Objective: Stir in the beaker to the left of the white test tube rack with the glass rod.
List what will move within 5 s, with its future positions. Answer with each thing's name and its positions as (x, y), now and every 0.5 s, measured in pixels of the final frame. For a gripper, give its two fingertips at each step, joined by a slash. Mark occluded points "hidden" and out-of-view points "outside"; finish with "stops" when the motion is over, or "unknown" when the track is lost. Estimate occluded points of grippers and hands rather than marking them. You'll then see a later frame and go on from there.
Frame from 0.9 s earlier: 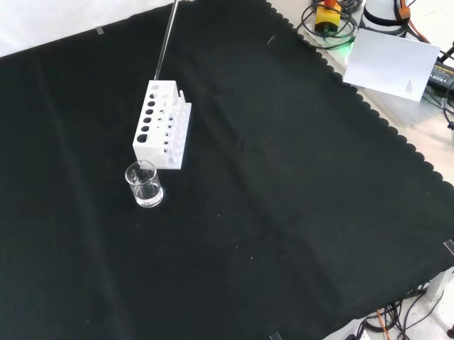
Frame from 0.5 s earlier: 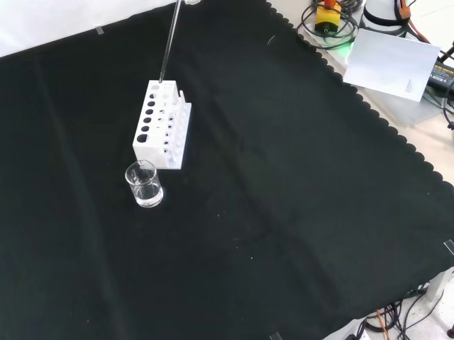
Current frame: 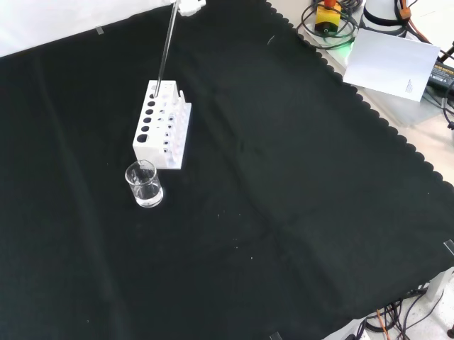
glass rod: (167, 45) (156, 72) (150, 102) (146, 124) (142, 133) (138, 141) (136, 139) (146, 141) (151, 143) (148, 142) (145, 141)
robot gripper: (169, 2)/(184, 9) (158, 24)/(173, 30) (149, 54)/(164, 58) (143, 80)/(157, 82) (137, 92)/(152, 93) (132, 105)/(147, 104) (129, 103)/(144, 102) (140, 105)/(155, 104) (146, 107)/(160, 106) (143, 106)/(157, 105) (139, 104)/(153, 104)

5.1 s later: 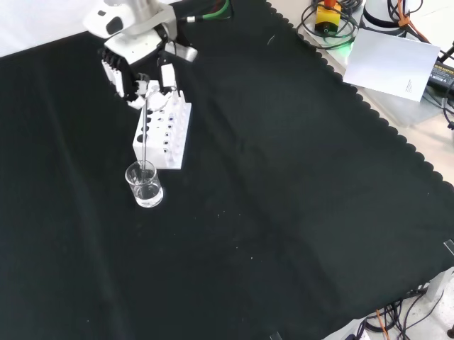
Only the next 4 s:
glass rod: (145, 141) (150, 142) (138, 147) (135, 140) (145, 141) (148, 151) (143, 148) (149, 139) (159, 140)
robot gripper: (138, 104)/(152, 103) (145, 107)/(160, 106) (131, 115)/(145, 114) (126, 103)/(141, 102) (137, 108)/(151, 106) (142, 121)/(156, 119) (136, 115)/(151, 114) (145, 101)/(159, 101) (159, 106)/(173, 105)

